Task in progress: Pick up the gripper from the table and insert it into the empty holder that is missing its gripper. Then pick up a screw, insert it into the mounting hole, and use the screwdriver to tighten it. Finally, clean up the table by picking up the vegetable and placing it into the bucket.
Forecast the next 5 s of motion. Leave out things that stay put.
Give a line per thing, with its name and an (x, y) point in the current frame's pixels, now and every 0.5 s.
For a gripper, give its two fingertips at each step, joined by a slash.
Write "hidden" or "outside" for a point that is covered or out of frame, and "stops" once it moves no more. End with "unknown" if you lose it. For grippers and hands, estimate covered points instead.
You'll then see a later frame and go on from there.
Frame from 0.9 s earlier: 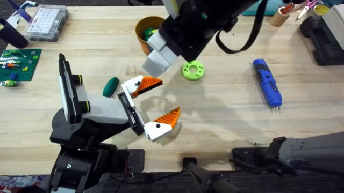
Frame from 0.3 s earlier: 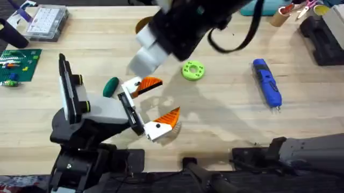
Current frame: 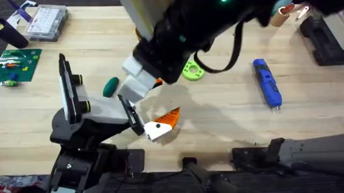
right gripper: (118, 93)/(132, 102) (117, 98)/(131, 107) (117, 100)/(131, 108) (117, 99)/(131, 108) (120, 96)/(132, 105) (125, 89)/(134, 97) stops

